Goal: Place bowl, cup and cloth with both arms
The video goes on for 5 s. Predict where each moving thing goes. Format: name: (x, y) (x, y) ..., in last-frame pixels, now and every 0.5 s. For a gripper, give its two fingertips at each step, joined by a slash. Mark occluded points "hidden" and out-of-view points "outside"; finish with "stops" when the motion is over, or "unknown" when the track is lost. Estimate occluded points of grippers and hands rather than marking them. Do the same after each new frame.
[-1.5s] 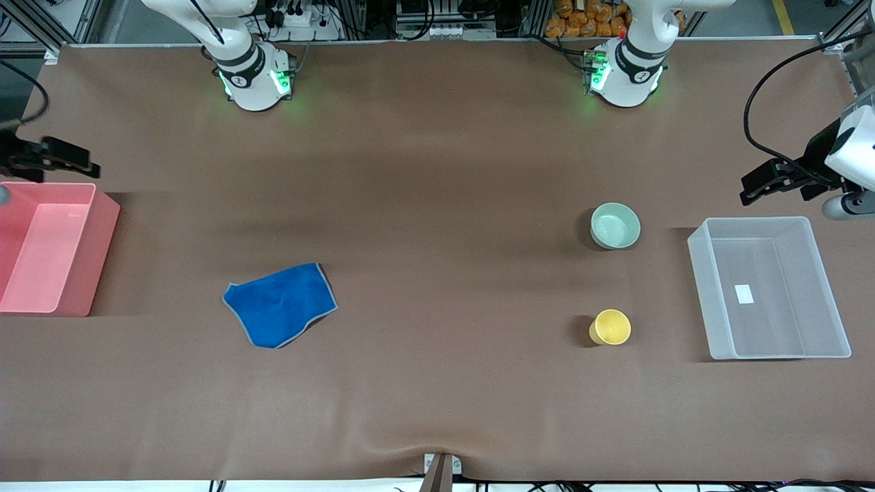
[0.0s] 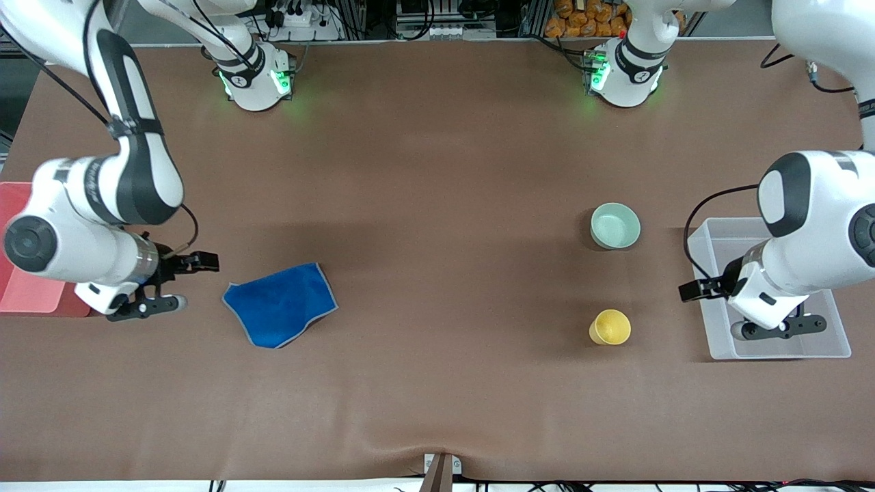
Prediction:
blue cloth: (280, 305) (280, 305) (280, 305) (281, 305) (281, 305) (272, 301) (255, 295) (238, 289) (197, 278) (134, 263) (70, 247)
yellow cup: (610, 328) (610, 328) (610, 328) (610, 328) (610, 328) (630, 326) (666, 323) (702, 320) (727, 315) (742, 309) (750, 310)
robot's left gripper: (685, 297)/(729, 291) (653, 322)/(695, 317) (634, 333)/(674, 329) (624, 332)/(660, 327) (612, 327)/(642, 324) (610, 325)/(620, 324) (632, 334)/(633, 334) (702, 327)/(703, 326) (775, 310)/(776, 310) (766, 304)/(768, 304) (763, 312)/(764, 311)
robot's right gripper: (173, 275)/(214, 267) (177, 288)/(211, 295) (219, 281)/(247, 297) (221, 284)/(246, 303) (233, 292)/(241, 299) (237, 297)/(237, 297) (228, 290)/(228, 290) (204, 287)/(204, 287) (162, 287)/(163, 287) (94, 268)/(95, 268) (6, 239)/(7, 239)

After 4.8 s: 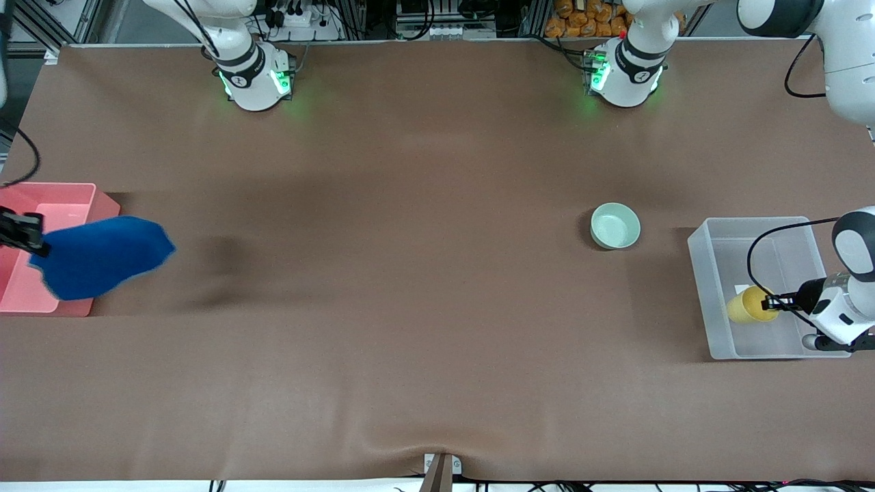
blue cloth: (100, 256) (49, 235) (26, 223) (9, 220) (10, 223) (11, 226) (12, 229) (22, 233) (32, 237) (42, 241) (54, 234)
robot's left gripper: (765, 306)/(766, 306) (760, 314)/(761, 314) (759, 321)/(761, 321) (754, 323)/(773, 323) (769, 317)/(798, 318) (778, 301)/(825, 304) (735, 270)/(780, 272) (673, 251)/(713, 252) (643, 233)/(681, 233) (630, 226)/(663, 226) (630, 229)/(645, 229)
robot's right gripper: (44, 252)/(45, 252) outside outside outside outside outside outside outside outside (7, 240)/(7, 240) (32, 244)/(33, 243)

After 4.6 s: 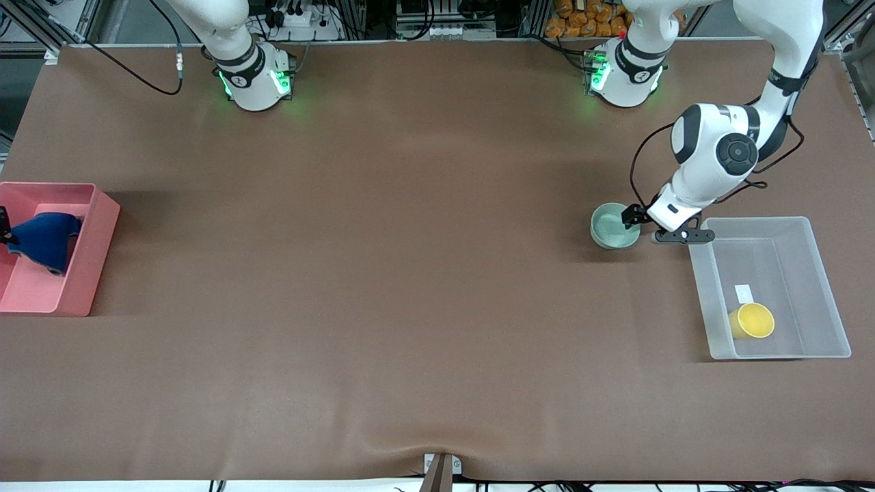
blue cloth: (45, 241) (56, 232) stops
pale green bowl: (615, 225) (615, 225) (620, 237) (679, 244) (766, 248) (761, 254) (751, 259) stops
robot's left gripper: (628, 226)/(661, 226) (632, 230)/(641, 230) (642, 237)/(643, 236) (698, 246)/(700, 246) (789, 245)/(790, 245) (783, 250)/(784, 250) (774, 257)/(775, 257) (765, 260)/(776, 259) (771, 265)/(792, 264) (783, 270)/(826, 269) (774, 282)/(821, 285)
robot's right gripper: (15, 242)/(16, 242) (36, 244)/(36, 244) (38, 246)/(50, 240) (23, 248)/(56, 230) outside/(30, 223) outside/(25, 207) (4, 185)/(54, 181) (46, 159)/(98, 164) (52, 155)/(106, 159) (40, 161)/(96, 163) (35, 162)/(90, 164)

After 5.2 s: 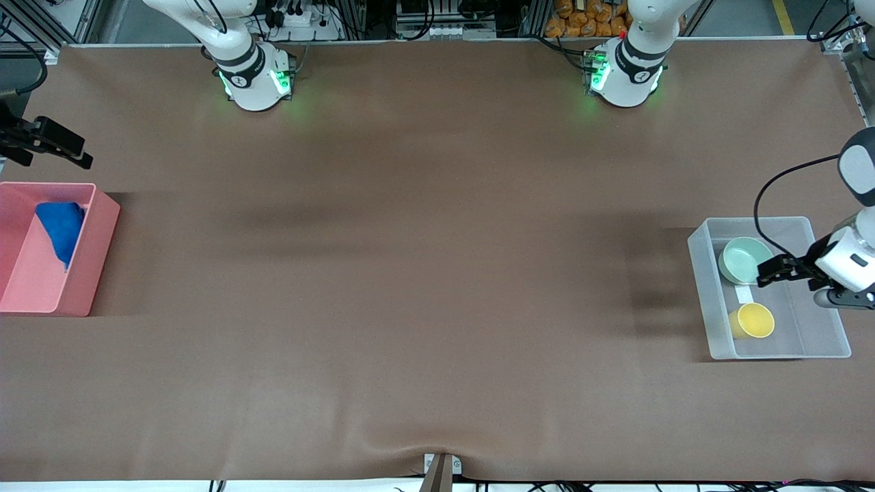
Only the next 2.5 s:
robot's left gripper: (762, 283)/(809, 286) (713, 283)/(763, 282) (712, 246)/(765, 242) (722, 216)/(776, 211) (717, 214)/(771, 209) (727, 213)/(781, 208)

